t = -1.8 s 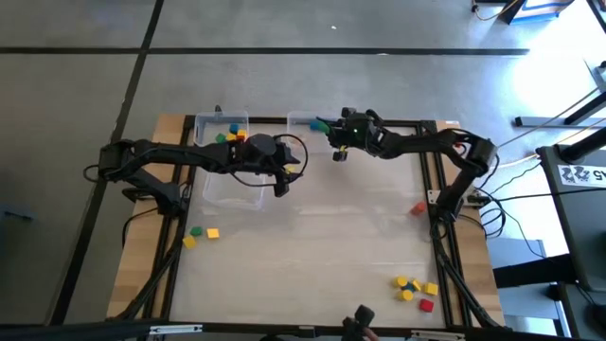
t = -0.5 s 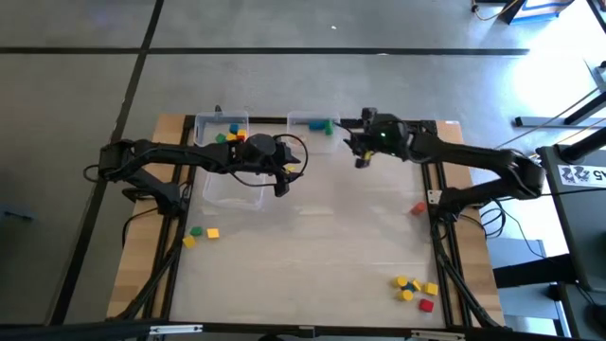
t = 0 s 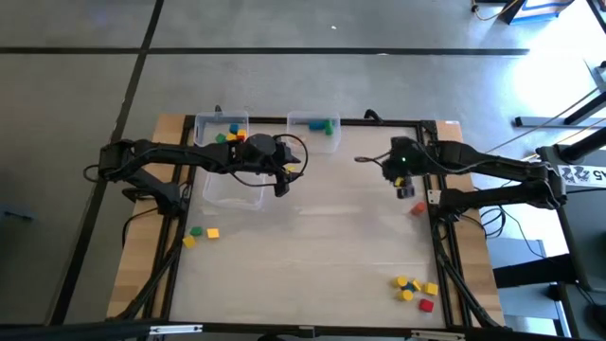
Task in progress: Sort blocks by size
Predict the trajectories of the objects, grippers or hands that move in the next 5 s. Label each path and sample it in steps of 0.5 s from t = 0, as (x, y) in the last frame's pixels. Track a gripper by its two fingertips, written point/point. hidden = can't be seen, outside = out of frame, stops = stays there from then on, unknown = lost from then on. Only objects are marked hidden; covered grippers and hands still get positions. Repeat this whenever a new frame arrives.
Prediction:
robot's right gripper: (385, 176)/(384, 163) (411, 195)/(410, 182) (412, 200)/(412, 187) (421, 205)/(421, 194) (417, 210)/(417, 199) (420, 212)/(419, 201) (421, 213)/(419, 200) (420, 215)/(417, 202) (421, 213)/(418, 206) (411, 209)/(409, 202) (366, 181)/(363, 174)

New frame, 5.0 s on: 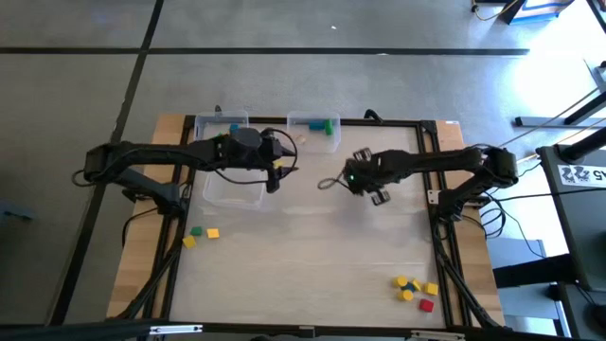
red cylinder block: hidden (319, 135) (318, 125) (317, 130) (318, 138) (316, 146) stops
robot's right gripper: (366, 181)/(363, 174) (320, 140)/(320, 132) (317, 130)/(318, 123) (317, 134)/(318, 124) (322, 144)/(322, 132) (347, 195)/(343, 182) (363, 245)/(359, 231) (380, 274)/(378, 260) (396, 284)/(396, 270) (400, 287)/(402, 273) (402, 285)/(403, 272)

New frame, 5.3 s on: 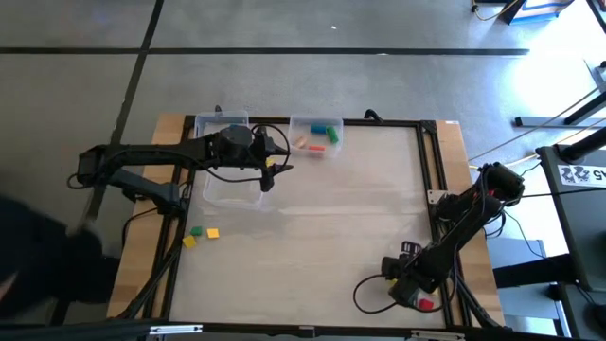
yellow cylinder block: hidden hidden hidden hidden hidden (319, 119) (318, 126) (327, 145) stops
robot's right gripper: (400, 285)/(401, 272) (399, 282)/(399, 273) (367, 253)/(365, 245) (342, 201)/(340, 193) (322, 143)/(323, 135) (320, 124)/(322, 117) (319, 131)/(321, 121) (317, 134)/(319, 123) (321, 158)/(319, 145) (338, 212)/(335, 199) (358, 261)/(356, 246)

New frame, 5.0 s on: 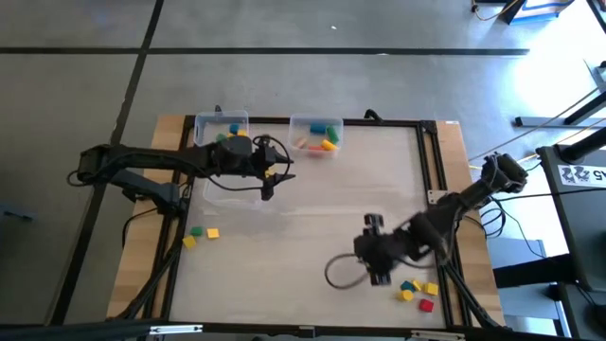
yellow cylinder block: (405, 296) hidden hidden hidden hidden hidden hidden (324, 138) stops
robot's left gripper: (293, 163)/(294, 176) (293, 173)/(293, 186) (293, 173)/(294, 186) (293, 173)/(294, 186) (293, 173)/(294, 186) (293, 173)/(293, 186) (290, 175)/(290, 188) (274, 174)/(274, 187) (270, 169)/(271, 182) stops
robot's right gripper: (358, 261)/(356, 246) (392, 302)/(391, 287) (405, 305)/(404, 290) (404, 304)/(403, 289) (404, 301)/(404, 292) (381, 275)/(380, 266) (355, 213)/(353, 205) (332, 160)/(331, 152) (320, 132)/(321, 125) (317, 138)/(317, 128) (325, 154)/(323, 140)

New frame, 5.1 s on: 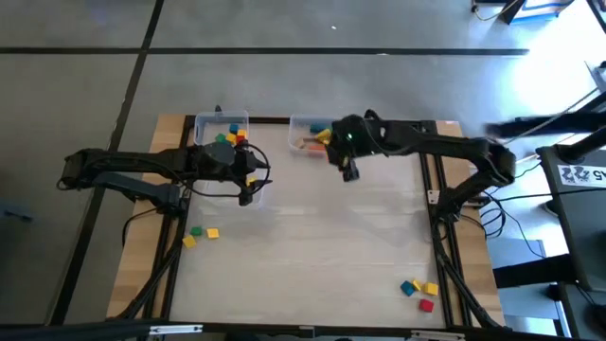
flat yellow square block: (213, 233) (213, 233) hidden hidden hidden hidden hidden hidden hidden hidden (250, 193)
robot's left gripper: (270, 167)/(271, 181) (252, 195)/(253, 207) (215, 219)/(219, 230) (210, 223)/(214, 235) (209, 227)/(213, 238) (211, 231)/(213, 239) (220, 234)/(221, 242) (239, 194)/(242, 203) (239, 179)/(243, 187) (238, 178)/(244, 190) (216, 195)/(222, 208)
robot's right gripper: (328, 162)/(325, 148) (324, 205)/(320, 192) (313, 214)/(311, 200) (307, 213)/(305, 199) (306, 213)/(305, 199) (306, 212)/(305, 198) stops

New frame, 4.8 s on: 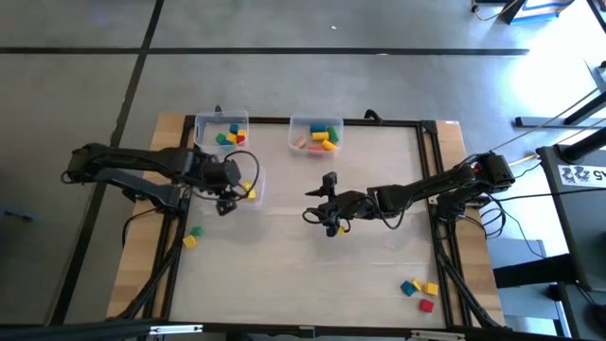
robot's left gripper: (229, 183)/(235, 195) (201, 212)/(208, 224) (195, 222)/(206, 231) (191, 226)/(200, 237) (199, 231)/(207, 243) (211, 235)/(217, 248) (197, 235)/(205, 247) (195, 241)/(202, 251) (200, 242)/(204, 249) (217, 229)/(221, 237) (230, 189)/(235, 197)

